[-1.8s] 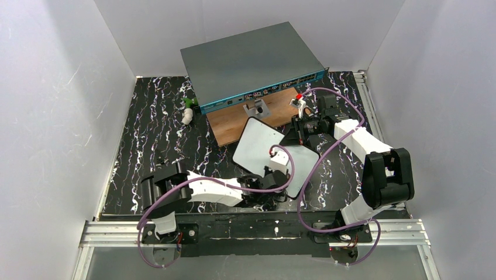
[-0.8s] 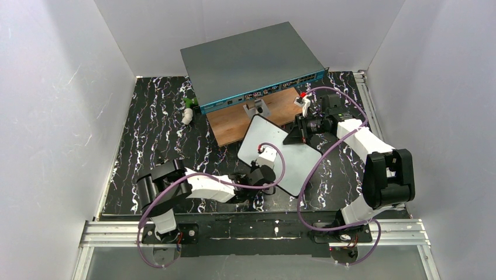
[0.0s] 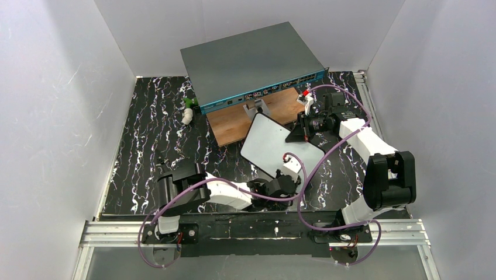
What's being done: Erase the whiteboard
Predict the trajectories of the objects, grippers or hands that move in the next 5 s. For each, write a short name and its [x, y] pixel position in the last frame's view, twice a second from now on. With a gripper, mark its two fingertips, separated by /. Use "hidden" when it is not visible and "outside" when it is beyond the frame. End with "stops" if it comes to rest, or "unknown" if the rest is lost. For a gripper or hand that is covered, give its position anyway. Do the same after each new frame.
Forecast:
whiteboard: [281, 154] [275, 159] [271, 164] [272, 165] [274, 162] [277, 160] stops
yellow bone-shaped eraser: hidden hidden [306, 190] [286, 184] hidden hidden hidden [268, 170] [269, 169] [284, 171] [278, 170]
robot's left gripper: [295, 183]/[297, 184] [311, 189]/[313, 190] [306, 196]/[307, 197] [282, 188]/[284, 189] [261, 174]/[263, 175] [272, 173]/[274, 174] [287, 177]/[289, 179] [268, 173]/[270, 174] [268, 170]/[270, 171] [292, 175]/[294, 176] [270, 173]/[272, 174]
robot's right gripper: [285, 139]/[285, 139] [278, 149]/[278, 149] [278, 150]/[279, 150] [279, 151]/[279, 151] [281, 149]/[281, 149] [284, 143]/[284, 143] stops

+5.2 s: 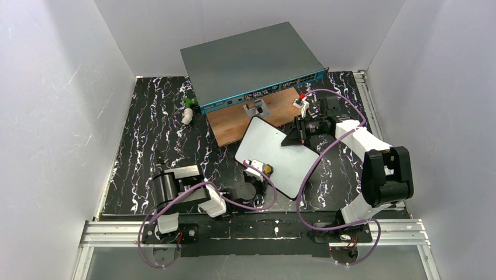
whiteboard: [277, 158] [276, 159] [276, 160] [277, 166] [278, 164] [277, 165] [277, 166] [277, 166] [277, 166] [278, 166] [279, 170]
yellow bone-shaped eraser: [267, 169] [281, 173] [300, 181] [263, 163] [264, 154] [273, 157] [253, 151] [273, 149] [270, 139] hidden hidden
robot's left gripper: [267, 171]/[269, 172] [269, 169]/[271, 170] [301, 184]/[303, 186] [260, 164]/[262, 165] [270, 158]/[272, 159] [262, 159]/[264, 160] [259, 157]/[261, 158] [273, 146]/[275, 147] [262, 145]/[265, 146] [235, 167]/[237, 167] [213, 175]/[225, 176]
robot's right gripper: [281, 143]/[281, 143] [283, 142]/[283, 142] [281, 145]/[282, 145] [281, 151]/[281, 151] [284, 149]/[284, 149] [282, 151]/[282, 151] [282, 152]/[283, 152] [282, 152]/[283, 151] [283, 152]/[283, 152] [283, 153]/[283, 153] [286, 156]/[286, 156]

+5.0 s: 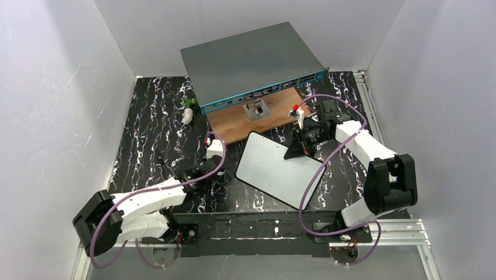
whiteboard: [279, 170] [297, 157] [319, 129] [325, 127] [326, 128] [325, 128] [324, 128] [323, 128] [325, 126] stops
robot's left gripper: [221, 170]/[224, 171] [206, 178]/[227, 179] [213, 177]/[232, 181] [239, 168]/[254, 182] [261, 159]/[273, 175] [279, 151]/[289, 165] [293, 142]/[297, 150] [298, 142]/[298, 142] [299, 141]/[300, 141] [302, 139]/[302, 139] [304, 138]/[304, 138]
robot's right gripper: [284, 156]/[285, 156] [297, 151]/[297, 151] [316, 143]/[316, 142] [323, 122]/[323, 122] [328, 121]/[328, 120] [327, 122]/[327, 121] [327, 122]/[327, 121] [327, 118]/[326, 115] [335, 116]/[333, 100] [344, 104]/[347, 84] [348, 87]/[358, 67]

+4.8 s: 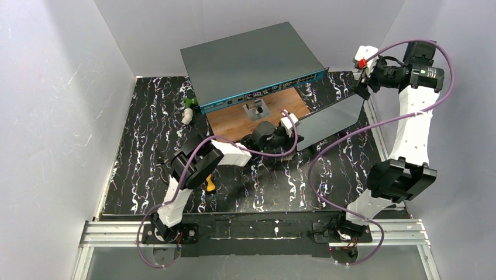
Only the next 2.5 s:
robot's left gripper: [304, 138]/[304, 138] [305, 135]/[306, 136] [298, 124]/[312, 137] [275, 139]/[289, 153] [232, 149]/[249, 162] [198, 151]/[221, 156]
robot's right gripper: [348, 88]/[358, 67] [339, 96]/[350, 76] [331, 125]/[342, 106] [325, 145]/[340, 134] [326, 151]/[344, 145] [335, 139]/[354, 140]

